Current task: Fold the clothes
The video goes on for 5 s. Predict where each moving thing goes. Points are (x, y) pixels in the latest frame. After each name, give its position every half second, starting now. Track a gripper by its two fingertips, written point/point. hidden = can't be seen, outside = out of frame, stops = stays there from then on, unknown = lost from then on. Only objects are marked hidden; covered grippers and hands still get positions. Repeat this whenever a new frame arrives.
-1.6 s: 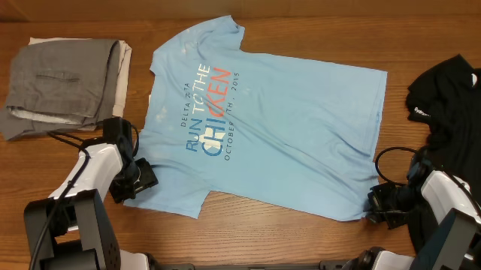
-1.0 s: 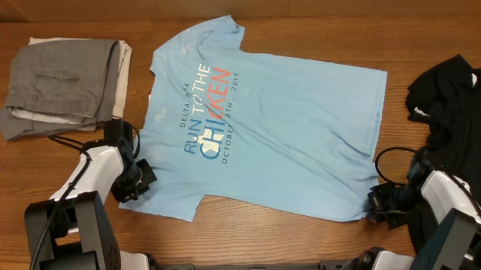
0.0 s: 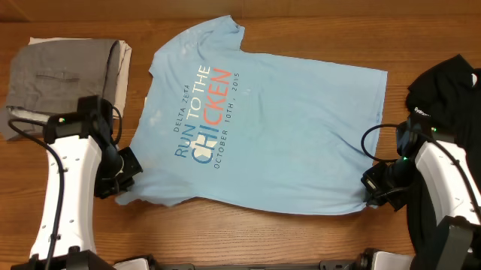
light blue printed T-shirt: (252, 126) (248, 128) (245, 128) (247, 120) (251, 112) stops
robot's left gripper: (128, 188)/(128, 188) (116, 190)/(116, 190) (115, 173)/(115, 173) (116, 155)/(116, 155) (141, 118)/(141, 118) (163, 110)/(164, 110) (166, 106)/(166, 106) (158, 103)/(158, 103) (142, 98)/(171, 93) (133, 137)/(167, 130) (127, 161)/(160, 152)
robot's right gripper: (367, 203)/(367, 203) (371, 203)/(371, 203) (373, 192)/(373, 192) (375, 180)/(375, 180) (372, 161)/(372, 161) (376, 152)/(376, 152) (376, 146)/(377, 147) (374, 146)/(376, 149) (367, 141)/(376, 150) (363, 152)/(375, 162) (358, 170)/(368, 179)

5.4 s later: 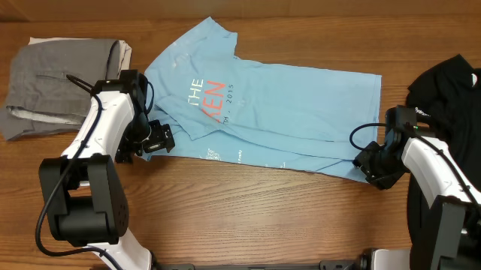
robot's left gripper: (134, 162)/(168, 151) (136, 162)/(171, 150) (139, 162)/(173, 150) (142, 155)/(158, 151) (143, 150)/(143, 150) (139, 124)/(143, 125) (132, 131)/(148, 134) (148, 163)/(171, 163) (141, 158)/(146, 157) (117, 136)/(121, 136) (108, 126)/(110, 126)
robot's right gripper: (357, 168)/(370, 181) (363, 176)/(375, 187) (367, 177)/(370, 181) (367, 178)/(370, 181) (368, 178)/(369, 178) (378, 175)/(378, 176) stops

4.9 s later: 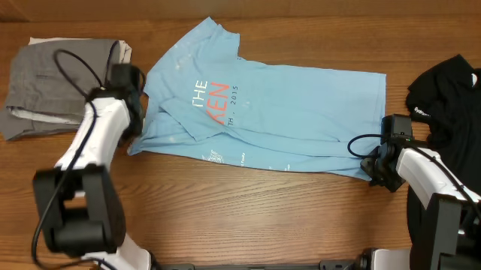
robot's left gripper: (108, 133)/(113, 133) (143, 157)/(143, 157) (138, 157)/(138, 157) (130, 132)/(130, 132) (128, 132)/(130, 132) (126, 129)/(130, 128) (137, 137)/(156, 133) (138, 127)/(154, 125) (143, 132)/(155, 131) (140, 126)/(142, 126) (134, 124)/(148, 124)

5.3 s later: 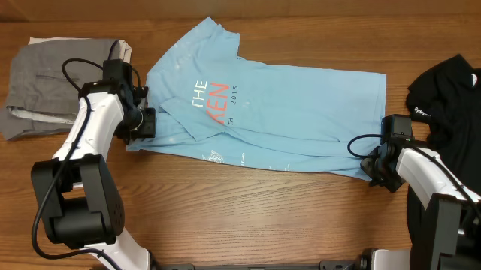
light blue printed T-shirt: (256, 112) (256, 112) (256, 112) (256, 112) (257, 113) (257, 114) (257, 114) (258, 116) (258, 123) stops
robot's left gripper: (138, 133)/(154, 133) (148, 142)/(151, 142) (130, 131)/(139, 130) (126, 126)/(127, 126) (143, 145)/(144, 145) (139, 128)/(141, 127) (181, 127)/(181, 127) (181, 142)/(181, 142) (177, 156)/(177, 156) (146, 97)/(151, 95) (96, 118)/(134, 99)
robot's right gripper: (379, 176)/(379, 177) (379, 176)/(379, 177) (379, 176)/(379, 177) (378, 176)/(379, 177) (386, 171)/(390, 175) (399, 154)/(415, 172) (346, 154)/(346, 154) (336, 172)/(337, 172) (347, 181)/(347, 181) (302, 155)/(304, 155) (246, 171)/(246, 171)

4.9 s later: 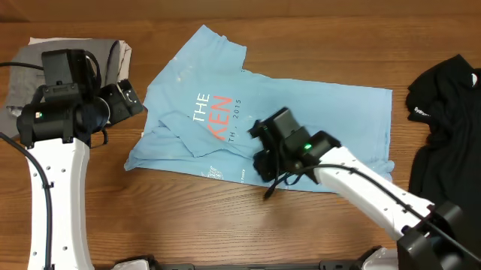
robot's right gripper: (254, 167)/(259, 165) (240, 170)/(240, 170) (247, 154)/(247, 153) (251, 140)/(251, 140) (243, 150)/(251, 144) (247, 155)/(247, 154) (250, 144)/(250, 144) (247, 140)/(248, 138) (248, 141)/(252, 139) (254, 132)/(262, 126) (275, 114)/(285, 112)

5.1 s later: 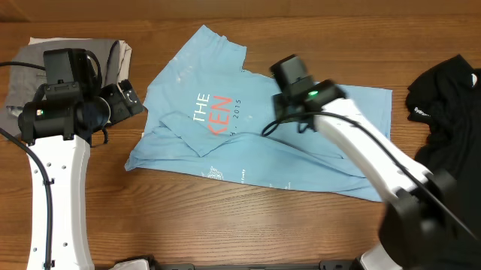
robot's left gripper: (95, 118)/(134, 99) (95, 118)/(134, 99) (95, 118)/(134, 99) (95, 118)/(134, 99) (95, 118)/(134, 99) (95, 118)/(134, 99) (95, 118)/(134, 99) (99, 101)/(137, 83) (193, 40)/(220, 39) (185, 64)/(204, 62) (174, 75)/(196, 74)
robot's right gripper: (289, 109)/(300, 108) (328, 160)/(328, 160) (324, 178)/(324, 179) (328, 163)/(329, 163) (333, 138)/(343, 144) (372, 128)/(387, 138) (372, 127)/(400, 148) (367, 130)/(396, 150) (375, 88)/(401, 105) (357, 89)/(384, 101) (357, 90)/(385, 102)

